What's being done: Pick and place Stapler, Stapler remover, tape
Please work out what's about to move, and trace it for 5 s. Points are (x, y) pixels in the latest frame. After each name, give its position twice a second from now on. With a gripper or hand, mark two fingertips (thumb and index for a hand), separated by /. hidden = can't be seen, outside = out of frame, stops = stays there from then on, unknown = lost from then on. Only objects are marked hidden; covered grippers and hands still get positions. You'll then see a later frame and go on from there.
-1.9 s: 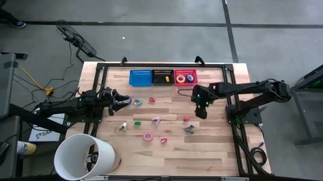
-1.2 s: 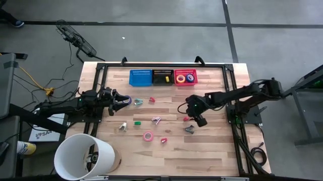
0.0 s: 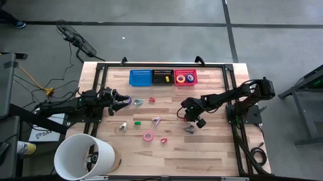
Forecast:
pink mini stapler: (186, 119) (184, 114) (175, 94) (167, 80) hidden hidden hidden hidden hidden hidden (164, 79)
human hand: outside outside outside (174, 180)/(184, 179) (174, 180)/(182, 175) (174, 179)/(180, 169) outside outside outside outside outside
robot's right gripper: (186, 120)/(184, 118) (183, 115)/(182, 113) (174, 95)/(173, 93) (166, 81)/(167, 79) (161, 78)/(163, 77) (162, 77)/(165, 76) (161, 75)/(165, 74) (160, 76)/(163, 72) (156, 91)/(156, 85) (157, 103)/(157, 98) (159, 111)/(156, 106)

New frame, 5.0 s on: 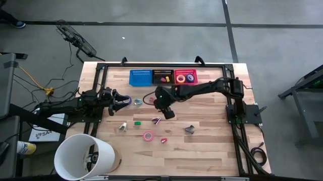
light pink staple remover: (156, 120) (156, 120) (156, 120) (156, 120) (156, 121) (159, 117) (163, 112) (166, 106) (164, 101) (163, 97) (164, 95)
robot's left gripper: (129, 98)/(128, 104) (129, 98)/(128, 104) (129, 98)/(128, 104) (129, 98)/(128, 104) (129, 98)/(128, 104) (129, 98)/(128, 104) (129, 98)/(128, 104) (129, 97)/(129, 102) (128, 92)/(128, 98) (140, 88)/(142, 95) (156, 85)/(158, 93)
robot's right gripper: (159, 111)/(156, 106) (161, 117)/(157, 111) (163, 122)/(160, 114) (162, 124)/(158, 117) (159, 125)/(155, 118) (159, 123)/(158, 120) (162, 118)/(161, 116) (168, 108)/(168, 105) (167, 102)/(167, 100) (164, 99)/(164, 96) (166, 96)/(165, 94)

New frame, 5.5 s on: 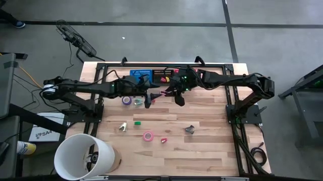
robot's left gripper: (160, 86)/(162, 94) (160, 86)/(162, 94) (160, 86)/(161, 92) (161, 89)/(161, 92) (160, 86)/(161, 89) (145, 76)/(147, 77) (140, 74)/(142, 75) (139, 77)/(141, 77) (137, 77)/(143, 77) (137, 76)/(143, 76) (150, 80)/(154, 84)
robot's right gripper: (165, 95)/(165, 92) (163, 93)/(163, 90) (163, 93)/(163, 90) (163, 93)/(163, 91) (165, 96)/(165, 89) (177, 80)/(180, 74) (184, 72)/(188, 67) (186, 74)/(189, 68) (186, 74)/(190, 69) (187, 75)/(190, 70) (188, 76)/(191, 71)

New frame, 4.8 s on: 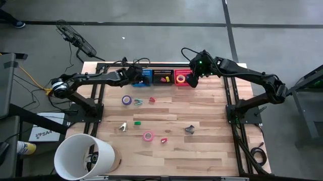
red mini stapler: (152, 100) (152, 100) (152, 100) (152, 100) (152, 100) (153, 100) (154, 100) (159, 95) (163, 81) (160, 73) (159, 71)
robot's left gripper: (143, 75)/(149, 78) (153, 84)/(155, 91) (154, 88)/(154, 96) (154, 94)/(153, 101) (153, 97)/(152, 104) (153, 99)/(152, 103) (152, 100)/(152, 101) (160, 96)/(161, 97) (163, 77)/(164, 79) (159, 72)/(160, 73) (158, 71)/(159, 72)

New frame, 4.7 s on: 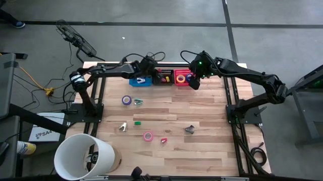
red mini stapler: (158, 71) (159, 71) (159, 74) (159, 76) hidden hidden hidden hidden (160, 81) stops
robot's left gripper: (158, 71)/(159, 72) (158, 72)/(160, 73) (158, 75)/(159, 76) (157, 75)/(159, 76) (157, 78)/(159, 79) (157, 78)/(159, 79) (156, 78)/(159, 79) (156, 77)/(160, 79) (151, 79)/(154, 81) (143, 88)/(145, 92) (140, 92)/(143, 99)

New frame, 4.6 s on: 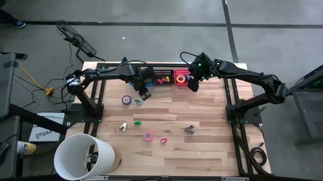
teal staple remover: (138, 102) (138, 102) (138, 102) (138, 102) (138, 102) hidden hidden (138, 72) (139, 74) (140, 78) (140, 78)
robot's left gripper: (142, 89)/(145, 93) (138, 93)/(141, 100) (137, 95)/(139, 102) (136, 98)/(138, 105) (136, 99)/(138, 105) (135, 102)/(136, 104) (146, 90)/(148, 92) (143, 75)/(145, 77) (142, 78)/(145, 79) (141, 79)/(144, 80) (140, 78)/(144, 81)
robot's right gripper: (186, 81)/(189, 76) (186, 81)/(189, 76) (187, 82)/(189, 76) (188, 85)/(189, 79) (193, 84)/(194, 78) (196, 85)/(197, 79) (198, 86)/(199, 80) (200, 83)/(202, 77) stops

